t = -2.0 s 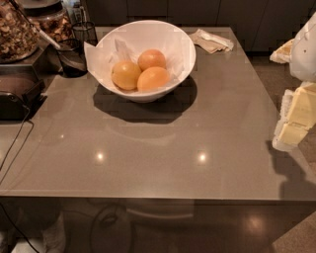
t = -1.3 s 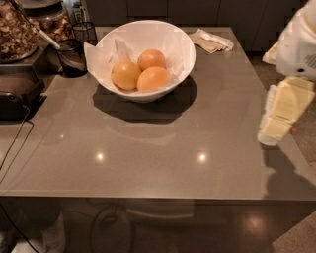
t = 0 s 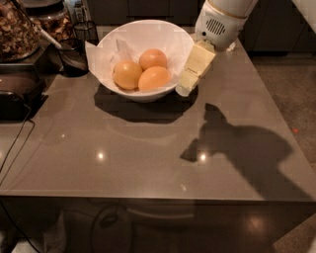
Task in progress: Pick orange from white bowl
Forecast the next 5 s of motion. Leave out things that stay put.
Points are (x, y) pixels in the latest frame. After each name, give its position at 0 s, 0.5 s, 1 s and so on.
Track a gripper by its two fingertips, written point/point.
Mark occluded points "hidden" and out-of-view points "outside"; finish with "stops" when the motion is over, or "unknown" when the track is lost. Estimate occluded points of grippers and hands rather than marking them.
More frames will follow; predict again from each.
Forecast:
robot gripper: (182, 93)/(209, 44) (172, 88)/(202, 46) (160, 84)/(196, 48) (146, 80)/(191, 50) (139, 78)/(185, 53) (135, 79)/(179, 56) (132, 79)/(172, 58) (133, 80)/(171, 60) (134, 81)/(170, 62) (136, 85)/(170, 67) (136, 89)/(169, 72)

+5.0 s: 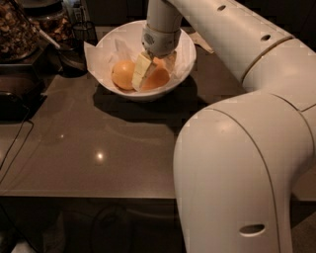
orange: (154, 81) (154, 81) (154, 80) (153, 78) (152, 77) (151, 75) (151, 75) (144, 75) (132, 81) (131, 82) (135, 84)
robot gripper: (136, 89)/(169, 72) (137, 91)/(168, 74) (139, 92)/(168, 76) (138, 91)/(167, 75) (141, 89)/(165, 73) (143, 86)/(164, 70) (143, 85)/(162, 68) (136, 81)/(155, 64) (128, 77)/(145, 62) (127, 76)/(143, 62) (134, 77)/(147, 64)

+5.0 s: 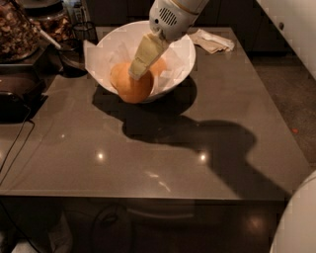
orange: (135, 84) (140, 81) (151, 81) stops
robot gripper: (134, 77)/(147, 64) (147, 66)/(154, 60) (149, 62)/(154, 59) (149, 62)/(153, 59) (141, 69)/(159, 52) (135, 70)/(169, 44) (132, 68)/(171, 43) (133, 69)/(169, 50) (133, 72)/(167, 56) (134, 75)/(164, 62) (136, 79)/(163, 69)

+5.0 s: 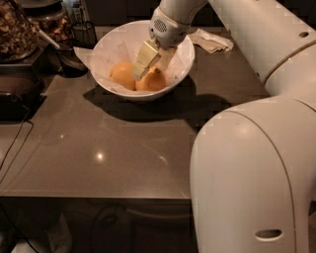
orange: (151, 81) (151, 81) (150, 82) (150, 82) (150, 82) (148, 80) (144, 74) (141, 70) (140, 69) (131, 64) (124, 62)
robot gripper: (136, 79)/(163, 69) (139, 83)/(163, 73) (140, 88)/(163, 78) (139, 90)/(163, 79) (138, 90)/(163, 80) (137, 89)/(162, 79) (133, 84)/(158, 74) (131, 79)/(155, 69) (130, 78)/(153, 68) (122, 73)/(144, 63) (115, 71)/(137, 61)

